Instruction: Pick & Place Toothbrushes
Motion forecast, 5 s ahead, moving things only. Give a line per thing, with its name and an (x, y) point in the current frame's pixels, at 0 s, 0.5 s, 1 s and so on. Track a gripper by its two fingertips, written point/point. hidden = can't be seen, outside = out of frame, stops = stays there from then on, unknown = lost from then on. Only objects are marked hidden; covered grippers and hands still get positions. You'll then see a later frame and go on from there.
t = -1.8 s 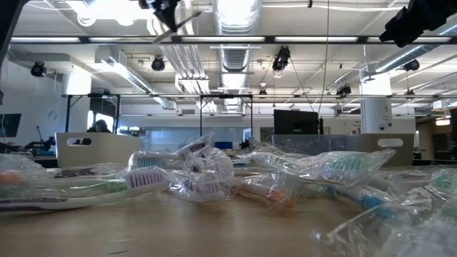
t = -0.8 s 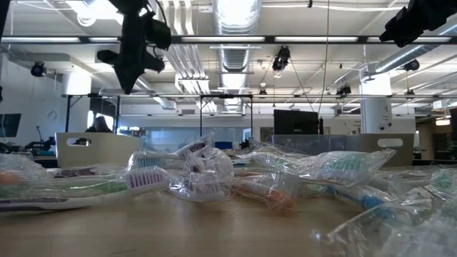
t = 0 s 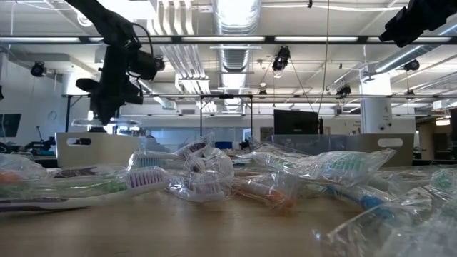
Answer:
wrapped blue and white toothbrush: (106, 122) (102, 124) (98, 126) (95, 128) (98, 130) (101, 133) (103, 135) hidden hidden hidden hidden
robot's left gripper: (102, 125)/(104, 125) (100, 130)/(102, 131) (95, 132)/(96, 132) (92, 128)/(93, 129) (85, 135)/(85, 136) (101, 135)/(102, 135) (101, 139)/(102, 140) (103, 144)/(104, 145) (99, 141)/(103, 147) (97, 122)/(104, 128) (135, 110)/(145, 109)

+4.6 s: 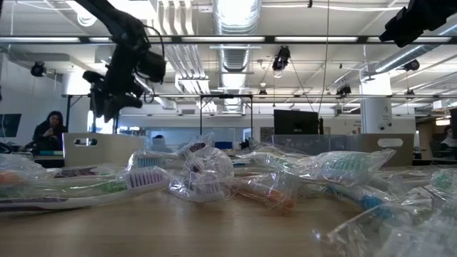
robot's left gripper: (98, 116)/(105, 121) (143, 113)/(153, 112) (143, 139)/(151, 140) (144, 140)/(153, 141) (169, 125)/(175, 122) (190, 121)/(192, 117) (190, 137)/(192, 136) (190, 128)/(192, 126) (194, 84)/(195, 78) (177, 40)/(181, 34) (131, 49)/(122, 44)

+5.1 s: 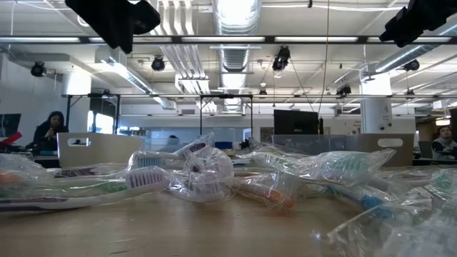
wrapped orange and white toothbrush: (20, 175) (20, 175) (20, 175) (20, 175) (18, 175) (17, 175) (108, 110) (200, 46) (276, 51) (294, 51) (288, 51)
robot's left gripper: (126, 51)/(113, 46) (105, 94)/(84, 91) (58, 140)/(34, 136) (57, 171)/(30, 170) (48, 190)/(23, 190) (44, 188)/(42, 188) (87, 105)/(87, 105) (203, 34)/(203, 34) (272, 25)/(272, 25) (285, 22)/(285, 22) (280, 22)/(280, 22)
robot's right gripper: (381, 40)/(381, 40) (381, 40)/(381, 40) (381, 40)/(381, 41) (381, 40)/(381, 40) (381, 40)/(381, 40) (381, 40)/(381, 41) (381, 40)/(381, 40) (381, 40)/(381, 40) (379, 39)/(379, 39) (350, 24)/(349, 28) (312, 22)/(315, 40)

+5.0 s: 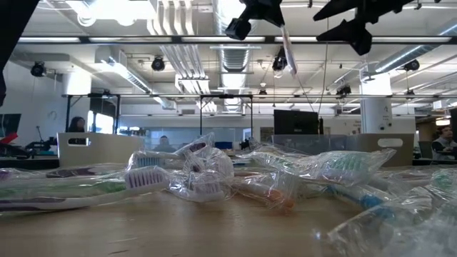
wrapped orange and white toothbrush: (288, 51) (289, 46) (290, 43) (290, 37) (301, 32) (328, 41) (354, 70) (381, 99) (386, 105) stops
robot's left gripper: (280, 22)/(280, 22) (280, 17)/(280, 17) (281, 12)/(281, 12) (283, 11)/(282, 13) outside (251, 3)/(249, 9) outside outside (212, 6)/(211, 6) (212, 12)/(210, 12) (209, 26)/(207, 27)
robot's right gripper: (312, 22)/(315, 40) (286, 31)/(292, 51) (281, 48)/(286, 57) (284, 51)/(284, 52) (293, 41)/(293, 42) (340, 54)/(341, 55) (390, 82)/(391, 82) (389, 107)/(389, 107) (380, 111)/(381, 111) (381, 111)/(381, 111) (384, 110)/(385, 110)

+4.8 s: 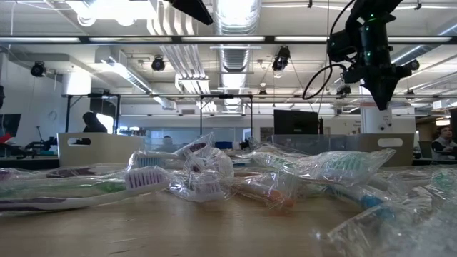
wrapped orange and white toothbrush: (386, 106) (386, 106) (386, 106) (388, 105) (389, 105) (388, 106) (381, 109) (374, 113) (376, 123) (377, 131) hidden
robot's left gripper: (210, 22)/(208, 22) (210, 26)/(207, 27) (209, 28)/(206, 29) (206, 40)/(202, 41) (206, 40)/(203, 42) (206, 41)/(202, 42) (206, 41)/(202, 42) (207, 40)/(203, 42) (209, 38)/(206, 40) stops
robot's right gripper: (384, 110)/(385, 110) (384, 110)/(385, 110) (385, 110)/(386, 110) (387, 109)/(388, 109) (391, 108)/(391, 108) (391, 111)/(392, 111) (379, 112)/(380, 112) (374, 118)/(375, 118) (379, 128)/(380, 128) (381, 138)/(381, 137) (382, 141)/(384, 140)

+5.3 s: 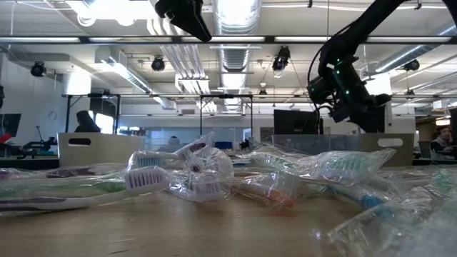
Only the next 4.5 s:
robot's left gripper: (209, 38)/(206, 39) (209, 38)/(206, 40) (209, 38)/(206, 40) (209, 38)/(206, 40) (212, 36)/(209, 37) (205, 38)/(203, 36) (197, 34)/(195, 32) (183, 7)/(181, 3) (173, 0)/outside (163, 10)/(161, 2)
robot's right gripper: (377, 138)/(384, 135) (344, 93)/(353, 92) (343, 48)/(349, 49) (348, 40)/(351, 41) (348, 37)/(350, 37) (349, 6)/(351, 9) outside outside outside (379, 45)/(379, 45)

